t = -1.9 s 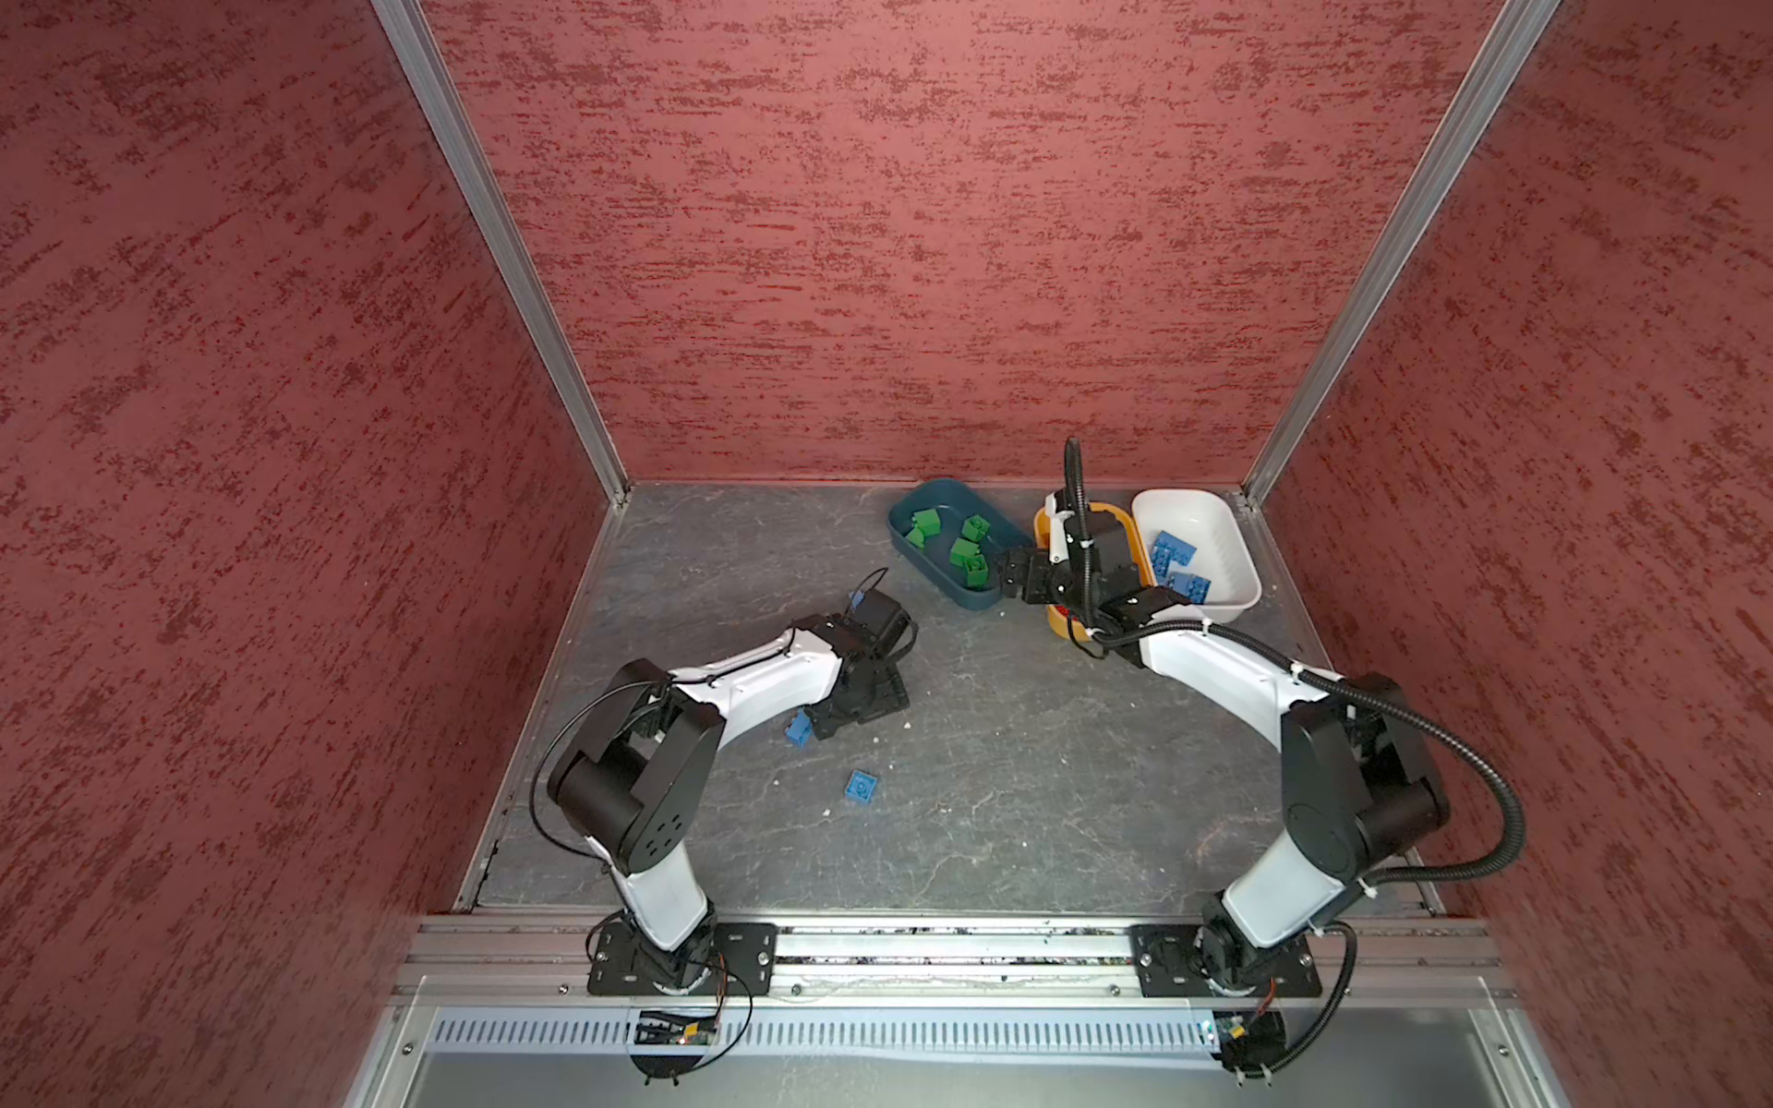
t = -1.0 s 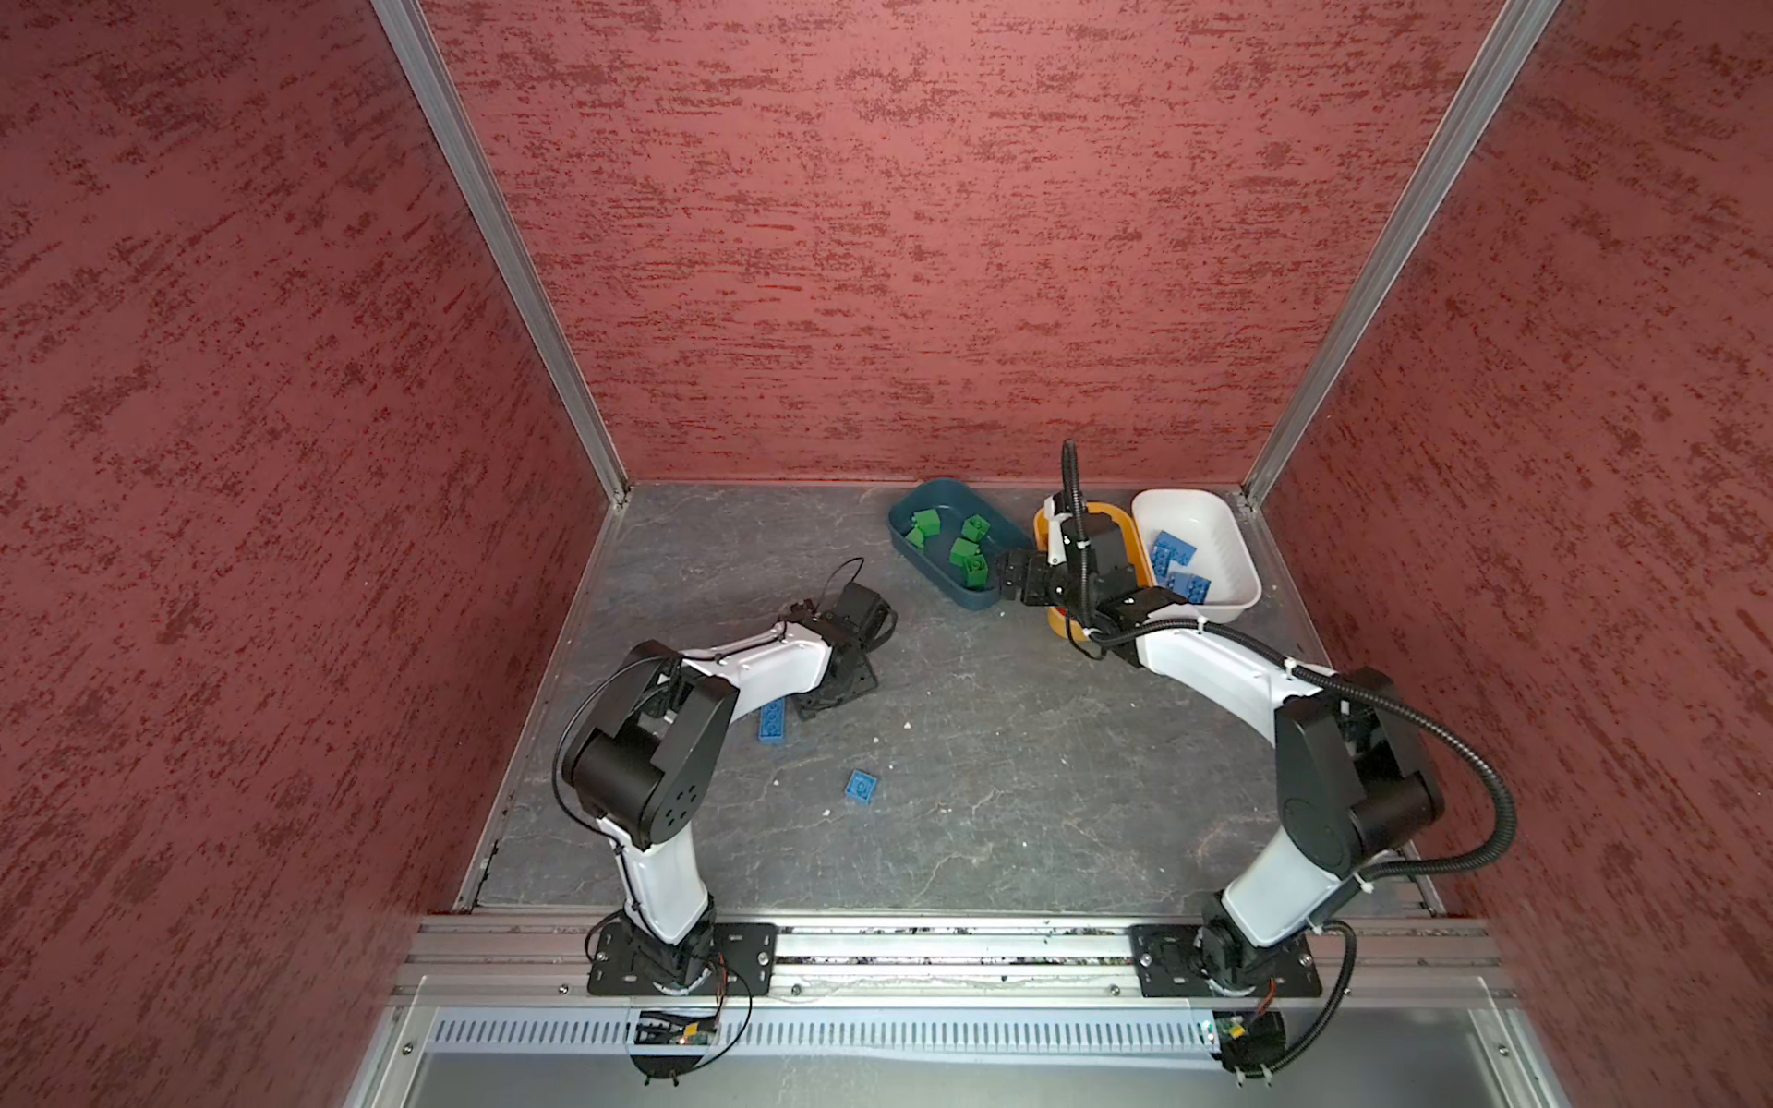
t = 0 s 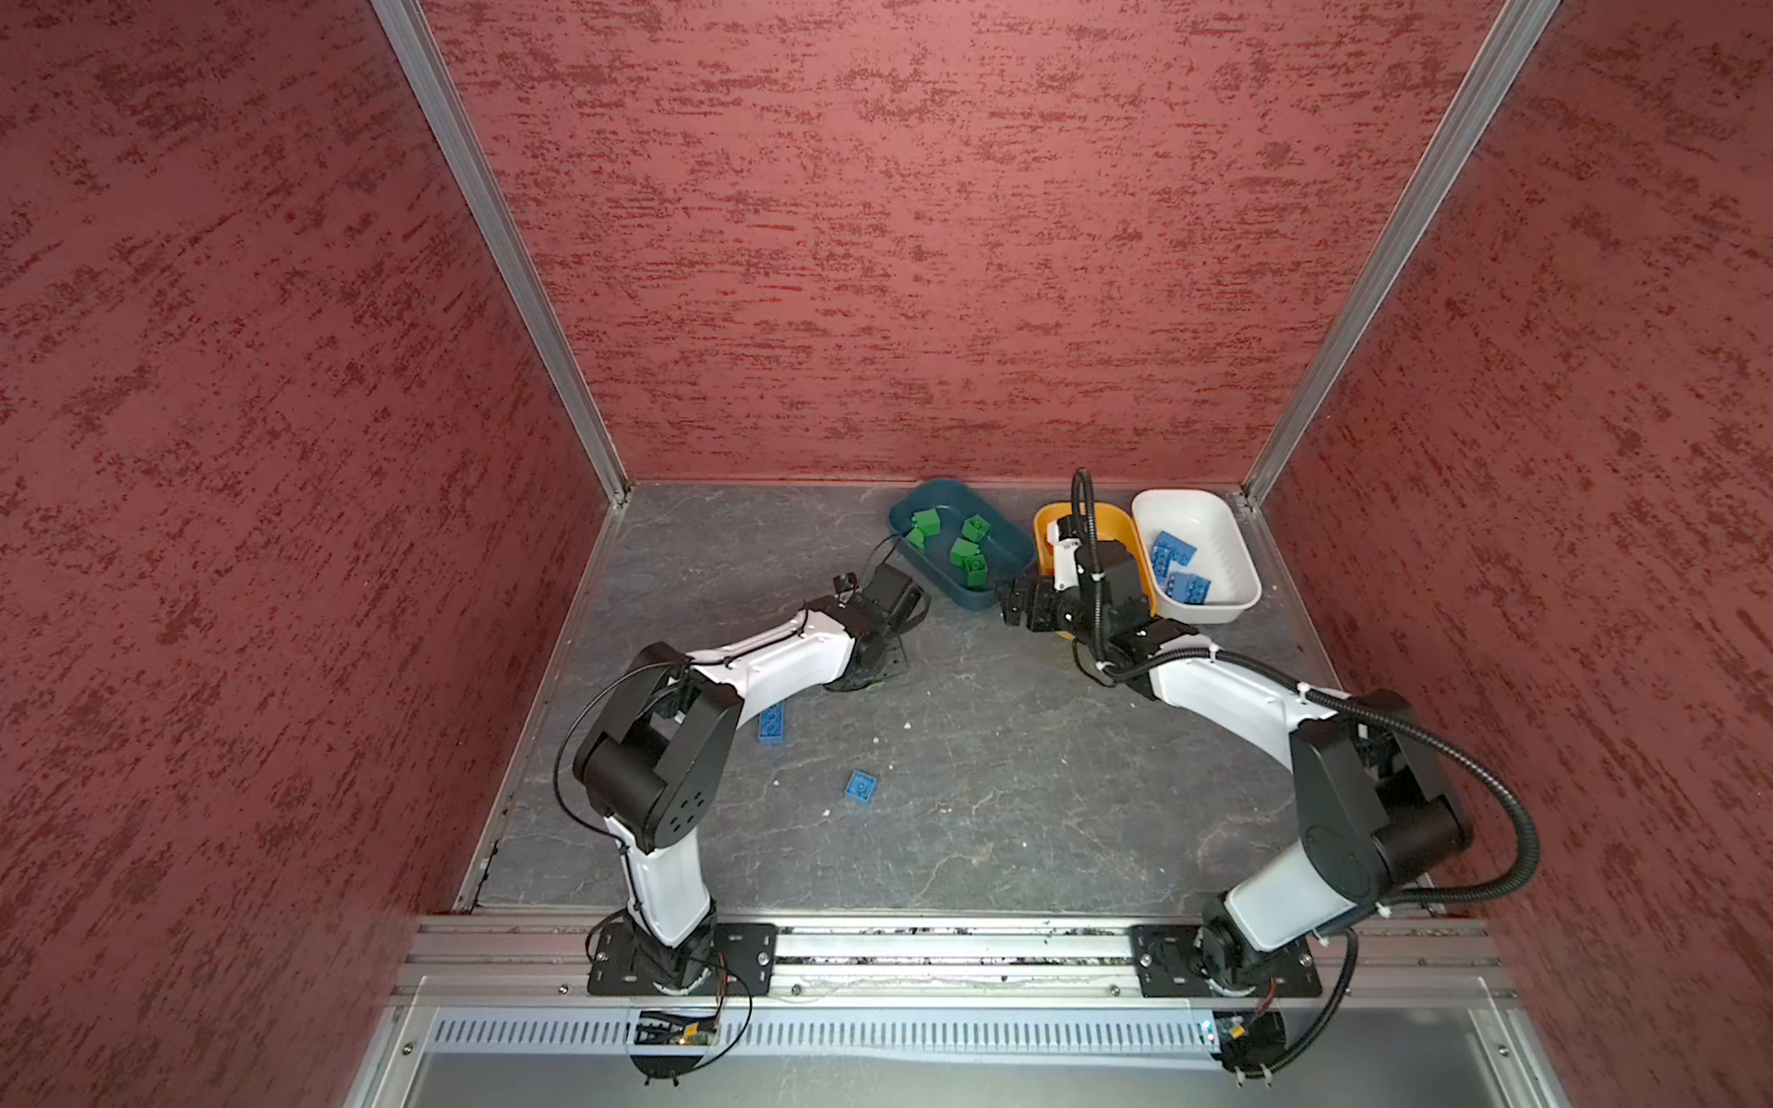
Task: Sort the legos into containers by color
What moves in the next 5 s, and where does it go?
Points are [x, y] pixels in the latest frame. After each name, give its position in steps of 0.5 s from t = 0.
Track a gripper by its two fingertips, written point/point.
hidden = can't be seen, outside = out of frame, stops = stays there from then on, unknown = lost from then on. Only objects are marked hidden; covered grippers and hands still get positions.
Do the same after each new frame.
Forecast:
long blue lego brick: hidden hidden [864, 615] [864, 615] [864, 615] [864, 615] [864, 615] [864, 615] [927, 617] [1064, 579] [1180, 569]
robot's left gripper: [858, 667]/[877, 662] [927, 568]/[946, 565] [947, 517]/[964, 512] [928, 522]/[978, 507] [903, 539]/[962, 527] [791, 603]/[852, 579] [759, 640]/[816, 608] [754, 649]/[812, 616] [787, 639]/[848, 615] [845, 618]/[908, 608] [820, 635]/[882, 621]
robot's right gripper: [996, 586]/[1053, 584] [1004, 595]/[1059, 593] [1036, 583]/[1097, 591] [1026, 601]/[1084, 605] [978, 624]/[1033, 619] [904, 639]/[956, 621] [854, 625]/[888, 614] [862, 618]/[875, 614] [918, 637]/[932, 632] [1065, 585]/[1080, 587] [1184, 561]/[1197, 567]

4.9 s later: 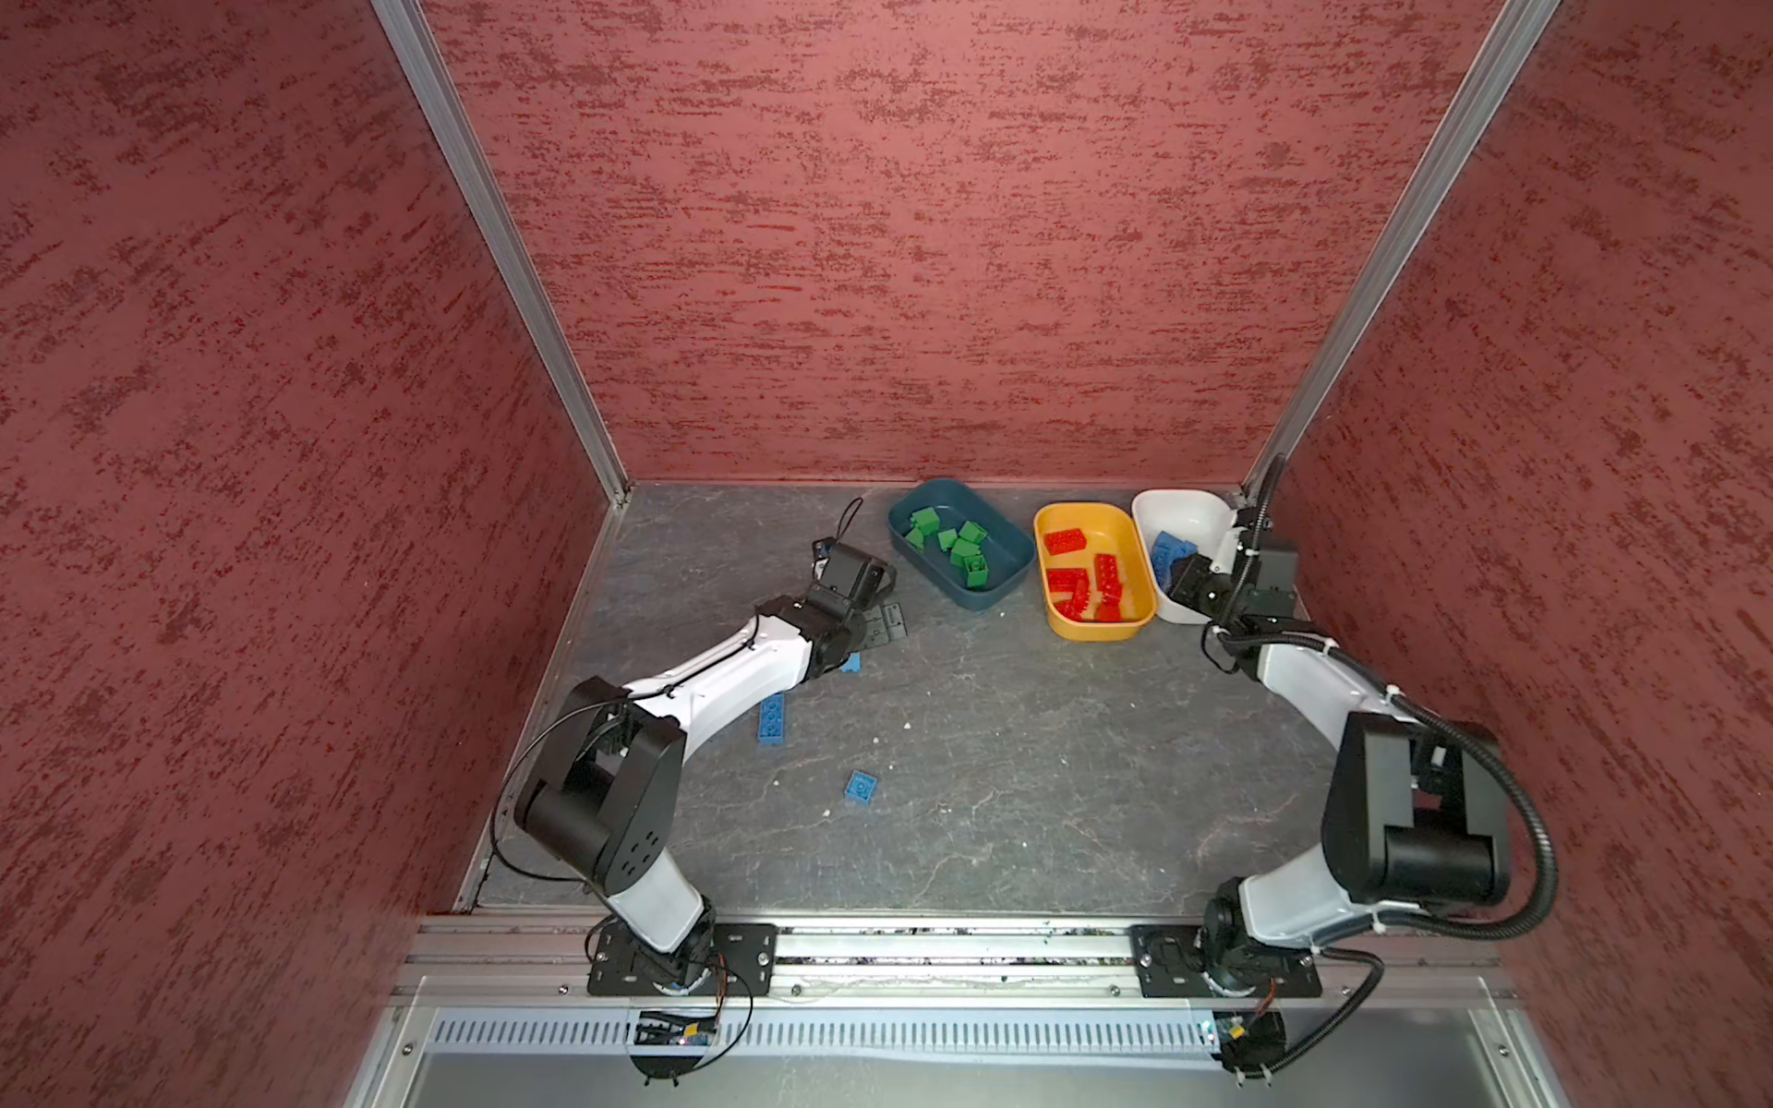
long blue lego brick: [1177, 568] [1188, 574] [1193, 580] hidden hidden [1211, 579] stops
small blue lego brick: [848, 656] hidden hidden [853, 659] hidden [951, 580] [978, 565] [983, 563] [1084, 546] [1186, 538] [1185, 553]
robot's left gripper: [827, 627]/[889, 614] [815, 658]/[875, 648] [833, 658]/[867, 655] [843, 653]/[862, 652] [872, 636]/[890, 635] [951, 564]/[961, 563] [977, 557]/[984, 555] [984, 555]/[989, 552] [933, 583]/[972, 572] [868, 671]/[930, 672] [847, 775]/[902, 790]
robot's right gripper: [1171, 565]/[1185, 570] [1195, 547]/[1231, 561] [1179, 548]/[1236, 573] [1143, 543]/[1196, 567] [1068, 549]/[1119, 568] [1013, 549]/[1041, 570] [983, 533]/[985, 551] [983, 528]/[982, 535] [1086, 528]/[1093, 538] [1210, 504]/[1224, 515] [1195, 511]/[1228, 533]

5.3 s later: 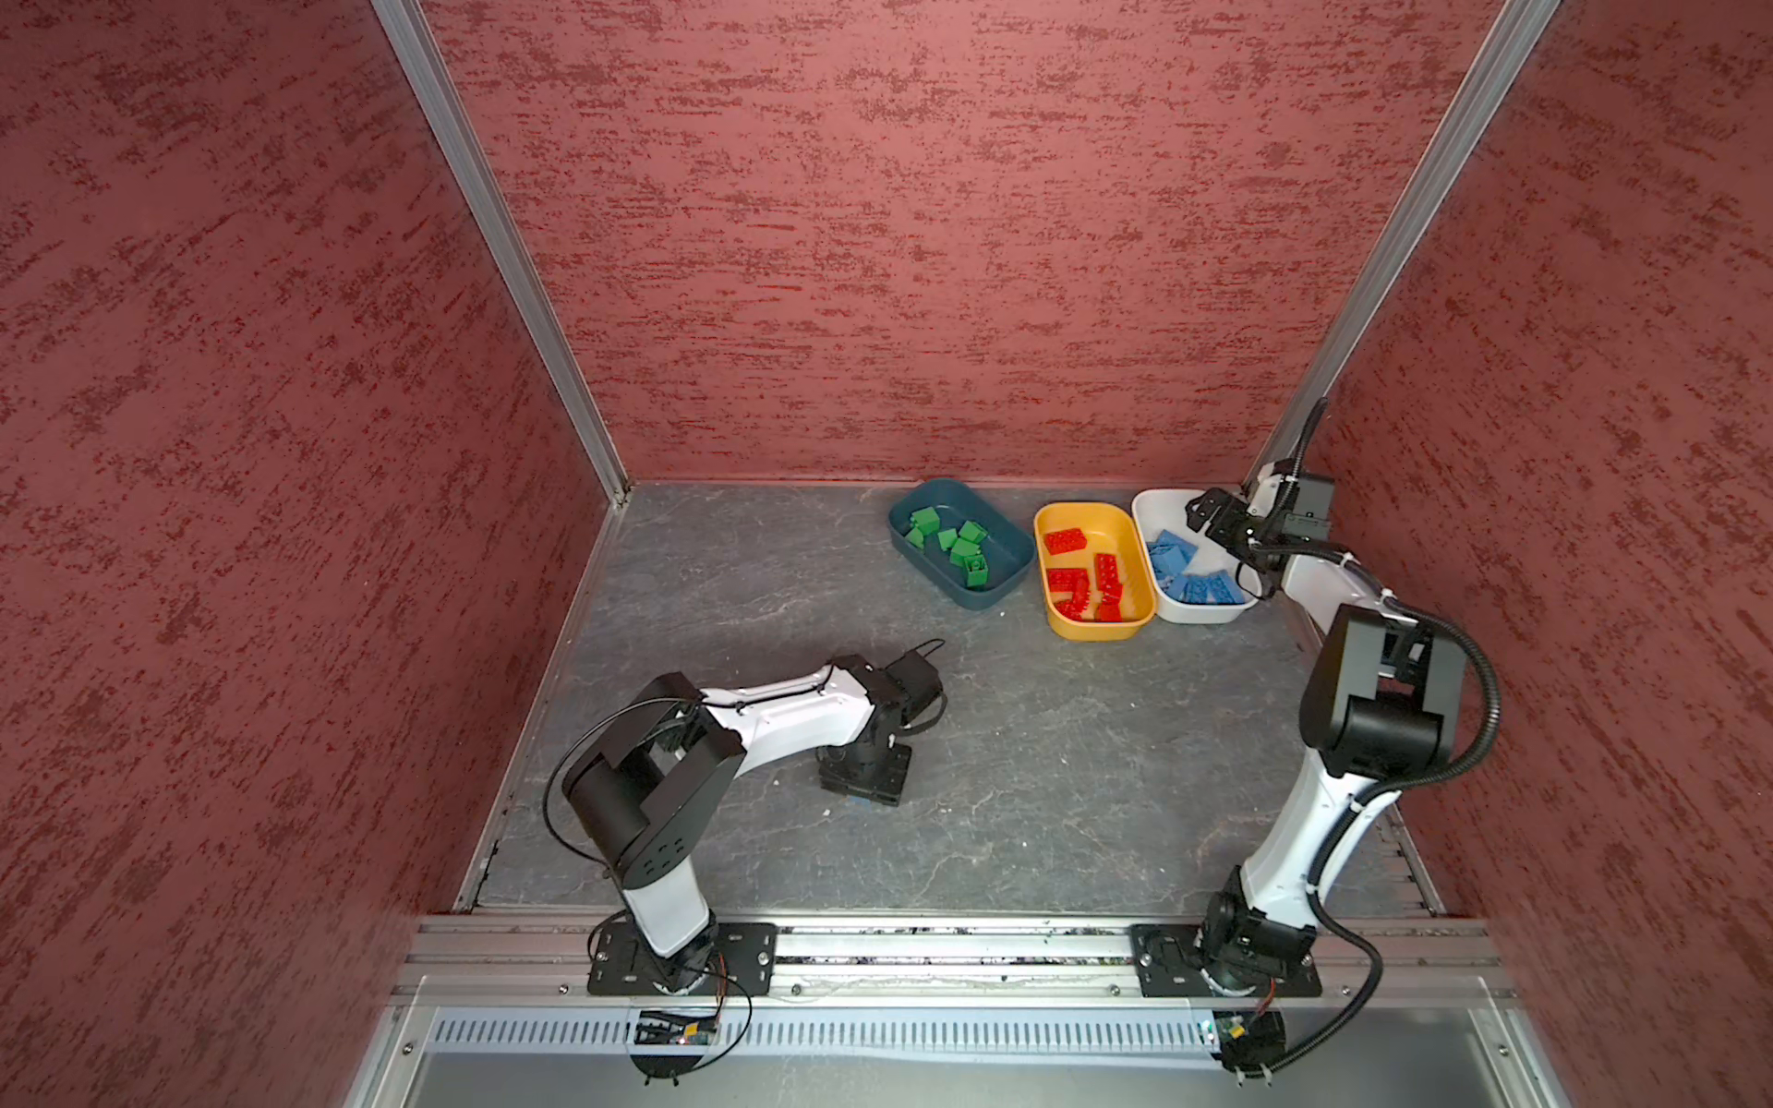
small blue lego brick: [862, 792] hidden hidden hidden hidden hidden [1119, 535] hidden hidden hidden hidden
long blue lego brick: hidden hidden [770, 720] [770, 720] [770, 720] [770, 720] [770, 720] [770, 720] [770, 720] hidden [917, 626]
robot's left gripper: [850, 790]/[885, 801] [869, 751]/[889, 756] [913, 589]/[931, 583] [929, 546]/[941, 533] [931, 540]/[942, 526] [931, 546]/[948, 524] [879, 566]/[926, 532] [773, 650]/[835, 629] [739, 731]/[802, 711] [766, 737]/[788, 731] [855, 678]/[874, 680]
robot's right gripper: [1191, 505]/[1238, 535] [1155, 510]/[1202, 537] [1037, 534]/[1084, 543] [951, 565]/[985, 552] [934, 538]/[952, 532] [938, 537]/[946, 534] [1069, 534]/[1080, 535] [1172, 521]/[1184, 526] [1192, 514]/[1213, 521] [1167, 517]/[1224, 538] [1088, 537]/[1136, 560]

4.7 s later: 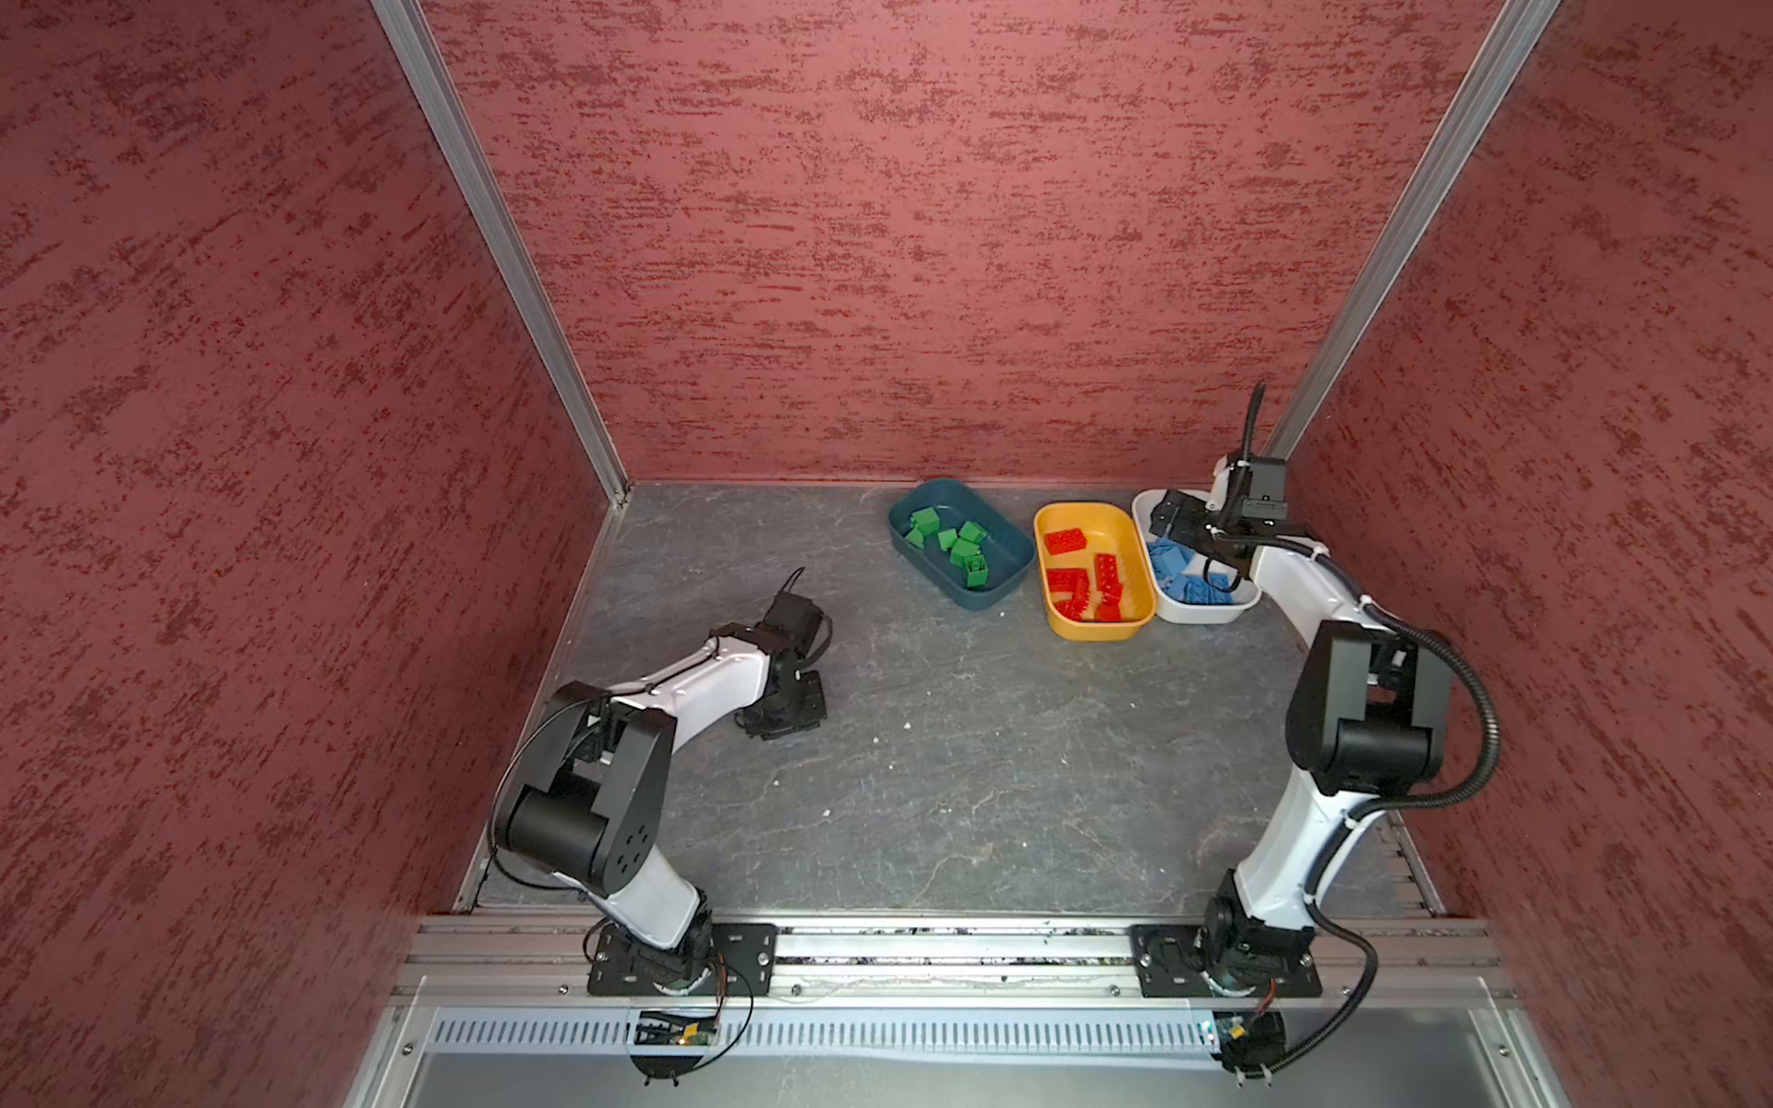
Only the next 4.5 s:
long blue lego brick: hidden [917, 626] [978, 607] [986, 598] [1058, 578] [1180, 548] [1200, 560] stops
robot's left gripper: [786, 726]/[806, 723] [902, 649]/[920, 654] [961, 620]/[976, 632] [969, 608]/[984, 620] [929, 586]/[983, 619] [753, 584]/[821, 582] [676, 612]/[745, 594] [663, 628]/[729, 612] [677, 636]/[742, 627] [676, 620]/[741, 612]
robot's right gripper: [1155, 512]/[1211, 535] [1042, 561]/[1083, 582] [979, 571]/[1001, 579] [972, 587]/[983, 590] [1036, 566]/[1046, 569] [1176, 533]/[1188, 539] [1188, 515]/[1246, 538] [1191, 600]/[1252, 625] [1144, 617]/[1206, 622] [1149, 621]/[1214, 627]

